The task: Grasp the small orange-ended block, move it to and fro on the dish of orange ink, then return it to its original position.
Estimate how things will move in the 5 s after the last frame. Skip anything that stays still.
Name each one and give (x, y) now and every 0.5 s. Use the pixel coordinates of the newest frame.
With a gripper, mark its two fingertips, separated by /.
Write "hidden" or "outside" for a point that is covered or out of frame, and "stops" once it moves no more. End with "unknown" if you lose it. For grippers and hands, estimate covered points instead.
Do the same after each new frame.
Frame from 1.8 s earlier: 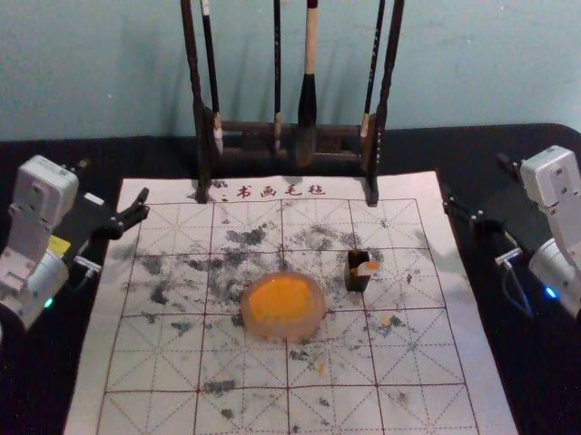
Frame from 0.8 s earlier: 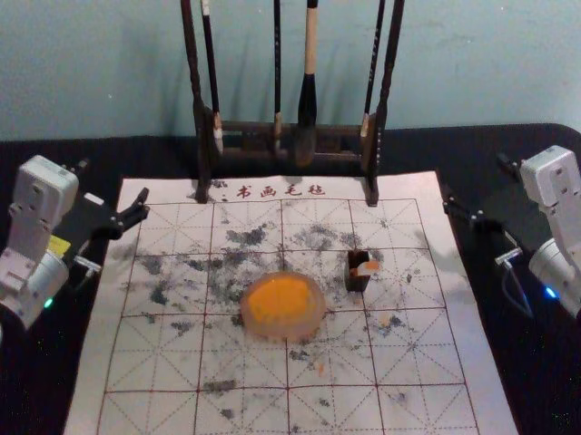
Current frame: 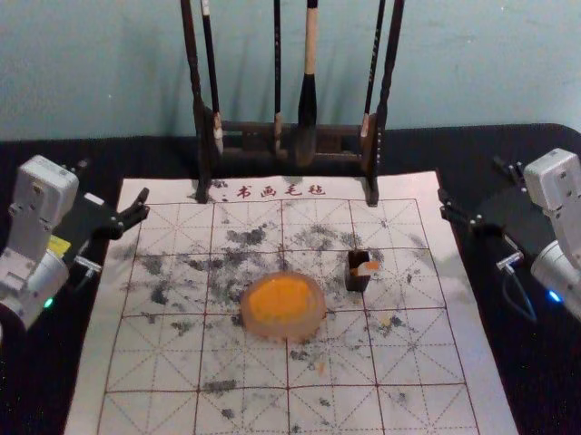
small orange ink stick: (364, 270) (364, 270) (364, 270) (364, 270) (364, 270) (365, 270) (366, 269) (366, 267) (365, 259) (365, 242) (336, 235)
robot's right gripper: (443, 188)/(495, 158) (417, 242)/(457, 198) (388, 290)/(411, 235) (363, 292)/(380, 234) (351, 291)/(365, 233) (351, 290)/(365, 234) (353, 278)/(361, 244) (358, 266)/(361, 256) (358, 257)/(360, 248) (361, 236)/(363, 227) (333, 220)/(334, 211)

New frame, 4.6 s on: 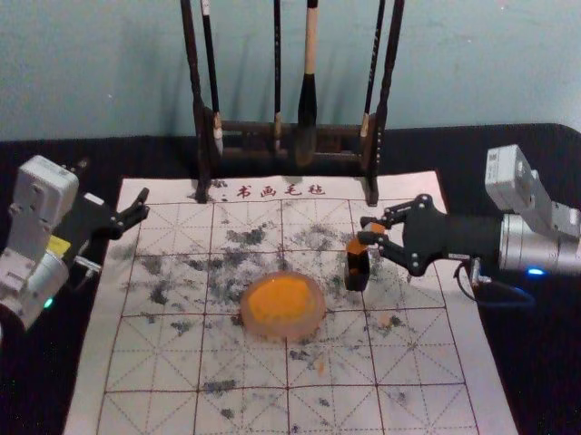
small orange ink stick: (365, 238) (329, 235) (305, 257) (292, 269) (286, 271) (281, 271) (284, 269) (292, 273) (293, 283) (291, 293) (288, 301)
robot's right gripper: (360, 231)/(361, 222) (323, 221)/(325, 212) (294, 248)/(295, 239) (282, 260)/(282, 252) (274, 259)/(274, 251) (270, 260)/(270, 251) (272, 257)/(273, 249) (282, 262)/(282, 253) (289, 269)/(289, 261) (289, 286)/(289, 277) (277, 292)/(277, 283)

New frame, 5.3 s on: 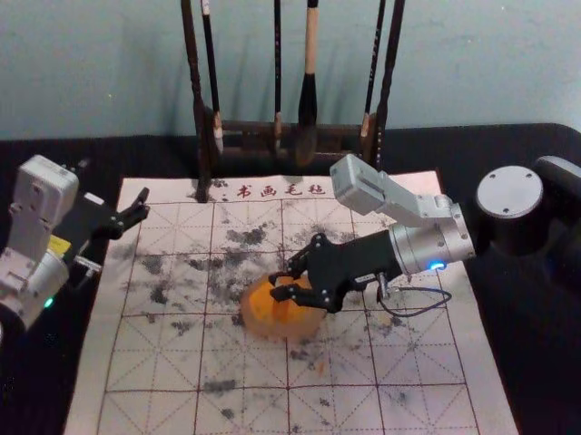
small orange ink stick: (282, 300) (274, 298) (267, 294) (270, 285) (276, 278) (286, 276) (295, 279) (300, 287) (296, 296) (284, 299) (273, 296)
robot's right gripper: (271, 290)/(270, 281) (263, 288)/(262, 279) (256, 283)/(256, 274) (256, 272)/(256, 264) (265, 266)/(265, 257) (275, 264)/(275, 256) (285, 265)/(285, 257) (289, 274)/(289, 265) (286, 286)/(286, 277) (273, 290)/(273, 281) (261, 286)/(260, 278)

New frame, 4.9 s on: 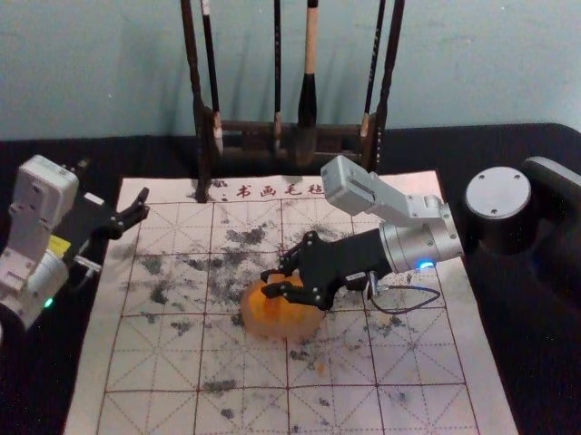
small orange ink stick: (274, 298) (268, 289) (270, 280) (280, 276) (290, 277) (300, 282) (299, 291) (289, 297) (276, 296) (268, 290) (271, 282)
robot's right gripper: (263, 287)/(263, 278) (256, 278)/(256, 270) (259, 268)/(259, 260) (269, 262)/(269, 253) (279, 261)/(279, 252) (289, 268)/(290, 259) (289, 279)/(289, 271) (279, 286)/(279, 277) (264, 286)/(263, 277) (255, 279)/(255, 270) (258, 270)/(258, 261)

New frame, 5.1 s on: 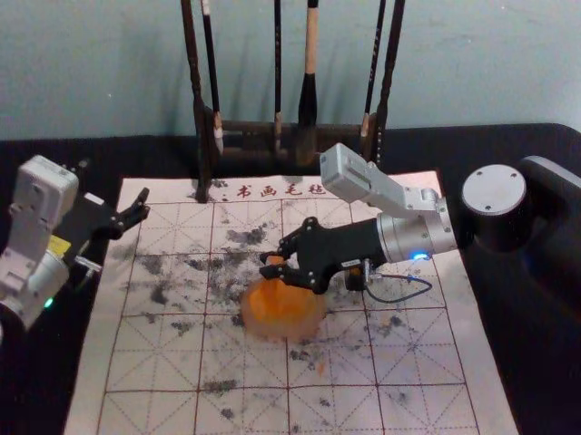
small orange ink stick: (272, 280) (281, 275) (286, 271) (311, 243) (345, 235) (367, 244) (369, 250) (365, 255) (362, 259) stops
robot's right gripper: (261, 268)/(261, 259) (271, 263)/(271, 254) (275, 260)/(275, 251) (296, 237)/(296, 228) (347, 222)/(348, 213) (364, 236)/(365, 227) (358, 238)/(360, 229) (356, 244)/(357, 236) (352, 253)/(353, 245) (352, 253)/(353, 245) (349, 259)/(353, 239)

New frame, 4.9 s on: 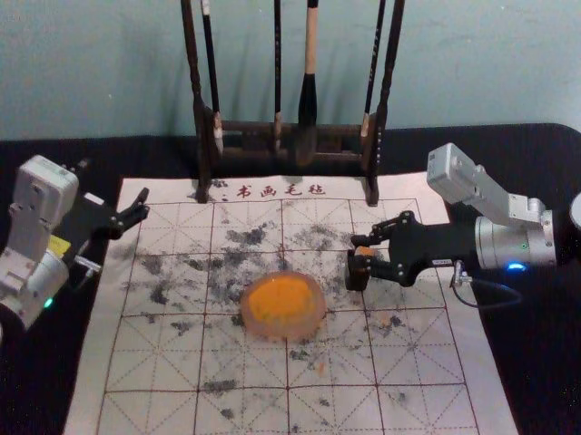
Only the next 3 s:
robot's right gripper: (350, 256)/(353, 241) (347, 269)/(353, 229) (342, 244)/(357, 191) (381, 188)/(424, 157) (398, 196)/(444, 175) stops

